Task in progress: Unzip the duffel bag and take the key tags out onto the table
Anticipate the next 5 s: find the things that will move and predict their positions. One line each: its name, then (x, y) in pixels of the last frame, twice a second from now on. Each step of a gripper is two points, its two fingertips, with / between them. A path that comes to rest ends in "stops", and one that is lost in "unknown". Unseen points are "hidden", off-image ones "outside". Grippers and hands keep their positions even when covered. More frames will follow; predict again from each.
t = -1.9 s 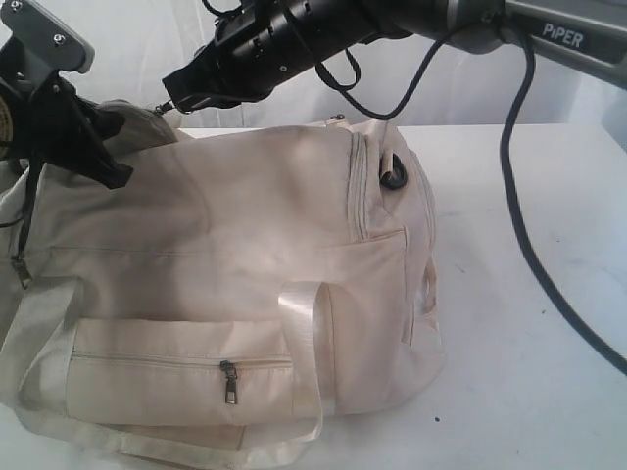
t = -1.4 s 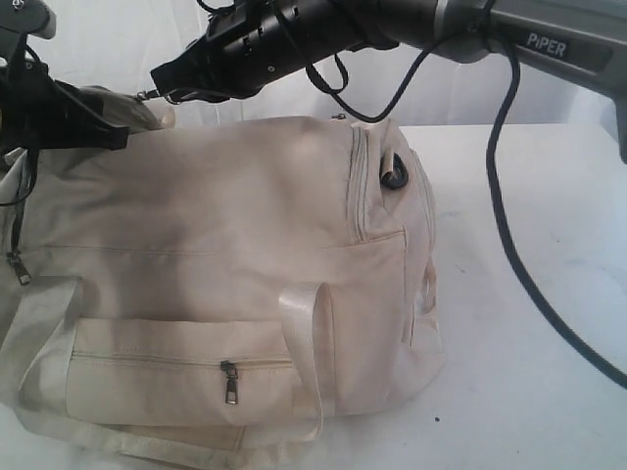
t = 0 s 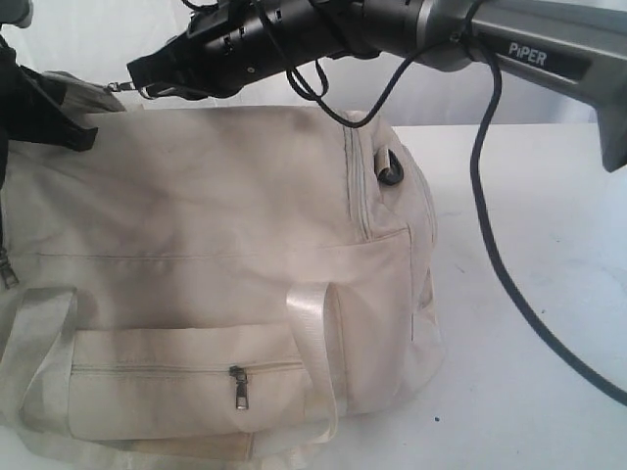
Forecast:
beige duffel bag: (214, 274) (210, 270) (210, 269) (210, 273) (210, 286) stops
robot's left gripper: (45, 84)/(59, 89) (4, 90)/(13, 91) (1, 86)/(12, 87) outside (44, 232)/(51, 233) (4, 221)/(13, 222) outside (8, 117)/(17, 120) (8, 108)/(17, 111) outside outside
robot's right gripper: (160, 85)/(162, 84) (83, 45)/(84, 45) (78, 44)/(79, 43) (105, 52)/(107, 51) (88, 98)/(89, 97) (143, 143)/(144, 142) (151, 123)/(152, 122) (157, 101)/(159, 100) (155, 93)/(157, 92) (163, 94)/(164, 94) (171, 135)/(172, 134)

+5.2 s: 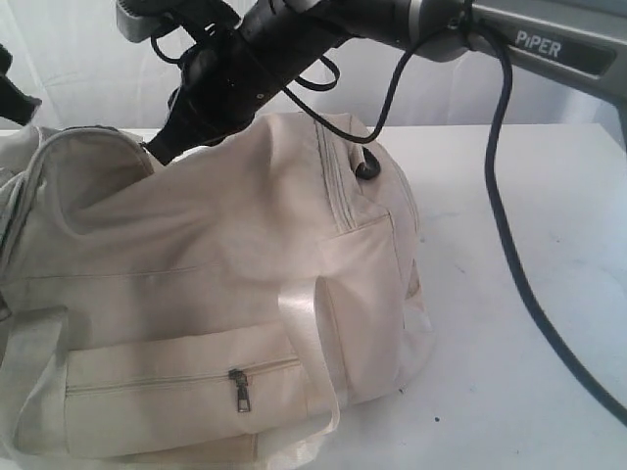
robot's left gripper: outside/(11, 58) outside/(3, 96) outside outside outside outside outside outside/(33, 178) outside outside outside
robot's right gripper: (173, 142)/(174, 142) (166, 102)/(167, 101) (108, 60)/(109, 60) (107, 55)/(108, 54) (125, 62)/(126, 61) (126, 62)/(127, 61) (126, 60)/(127, 59) (124, 61)/(125, 60) (129, 67)/(130, 66) (155, 94)/(156, 93) (195, 109)/(196, 108)

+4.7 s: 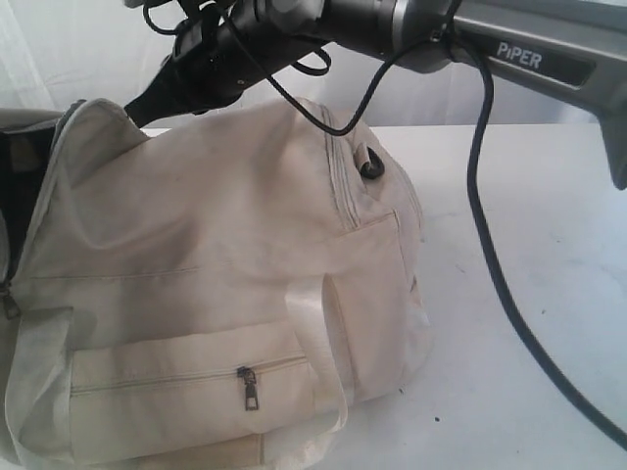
beige duffel bag: (211, 280) (211, 280) (201, 282) (197, 282) (200, 278) stops
robot's left gripper: outside outside outside outside outside outside outside (200, 90)/(255, 128) (256, 80)/(310, 113) (277, 94)/(312, 107) (282, 102)/(287, 103)
robot's right gripper: (177, 99)/(178, 98) (208, 117)/(210, 116) (254, 112)/(255, 111) (343, 90)/(344, 89) (370, 65)/(372, 64) (357, 55)/(358, 55) (350, 55)/(351, 55) (346, 62)/(347, 62) (334, 80)/(335, 79) (334, 80)/(335, 79) (354, 93)/(355, 92)

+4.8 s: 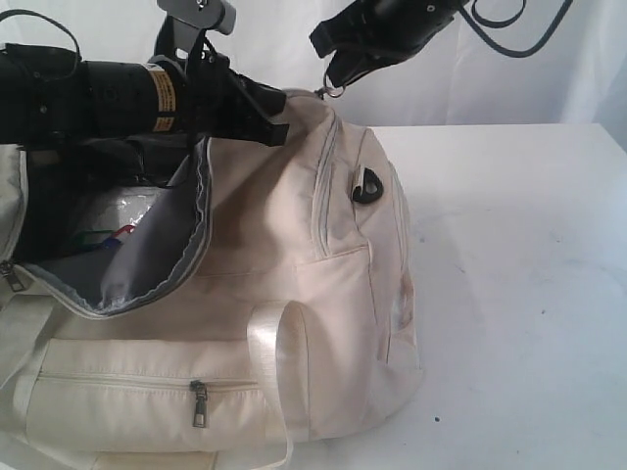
robot's left gripper: (280, 101)/(290, 104) (275, 104)/(281, 105) (267, 97)/(273, 99) (263, 96)/(269, 97) (235, 95)/(241, 95) (240, 92)/(246, 93) (250, 93)/(256, 94) (251, 93)/(256, 95) (251, 93)/(257, 95) (248, 94)/(253, 96) (244, 94)/(250, 96)
robot's right gripper: (335, 80)/(336, 80) (369, 98)/(370, 97) (376, 104)/(377, 103) (384, 102)/(386, 101) (407, 156)/(407, 156) (321, 136)/(337, 122) (299, 158)/(300, 112) (289, 176)/(286, 134) (288, 173)/(287, 153) (294, 163)/(294, 161) (305, 178)/(305, 176)

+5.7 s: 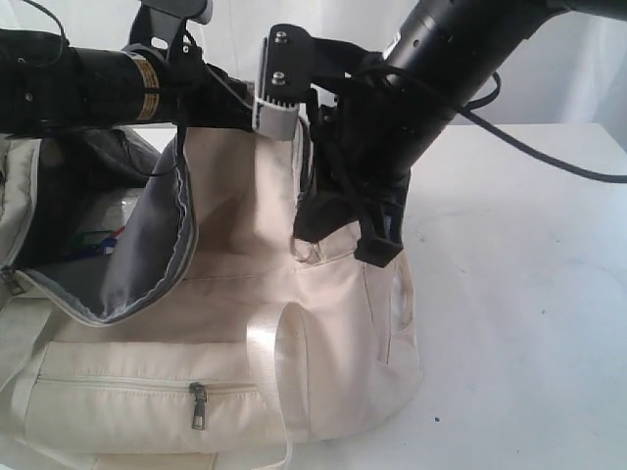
beige duffel bag: (204, 278) (204, 273) (204, 268) (204, 276) (204, 284) (204, 291) stops
robot's left gripper: (243, 93)/(249, 94) (248, 92)/(254, 93) (263, 43)/(269, 45) (277, 70)/(283, 72) (209, 12)/(257, 22) outside outside outside outside outside outside
robot's right gripper: (300, 235)/(300, 234) (300, 251)/(300, 251) (285, 135)/(326, 84) (289, 133)/(321, 87) (303, 150)/(305, 147) (278, 266)/(279, 263) (310, 403)/(311, 400) (269, 451)/(302, 363) (258, 457)/(297, 340) (165, 171)/(232, 136) (100, 229)/(163, 209)

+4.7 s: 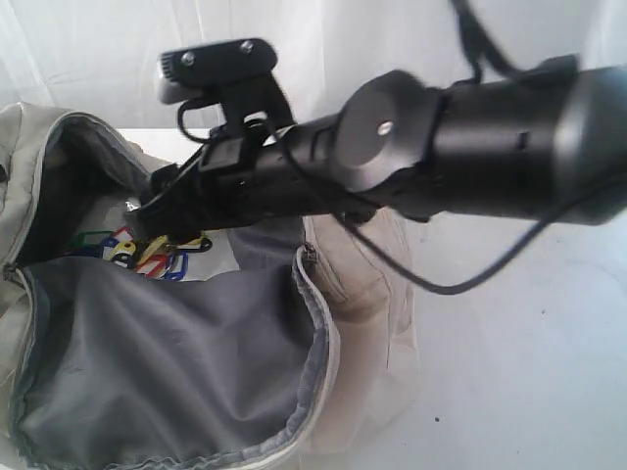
ring of colourful key tags: (138, 253) (138, 253) (138, 253) (144, 242) (160, 209) (190, 278) (199, 306) (199, 310) (197, 307) (239, 253) (333, 162)
robot's right gripper: (142, 211)/(207, 184) (97, 240)/(159, 223) (121, 246)/(154, 237) (117, 198)/(118, 198) outside (180, 119)/(182, 118) (176, 337)/(195, 276) (206, 345)/(212, 294) (215, 323)/(220, 298) (210, 221)/(218, 195) (296, 66)/(310, 37)

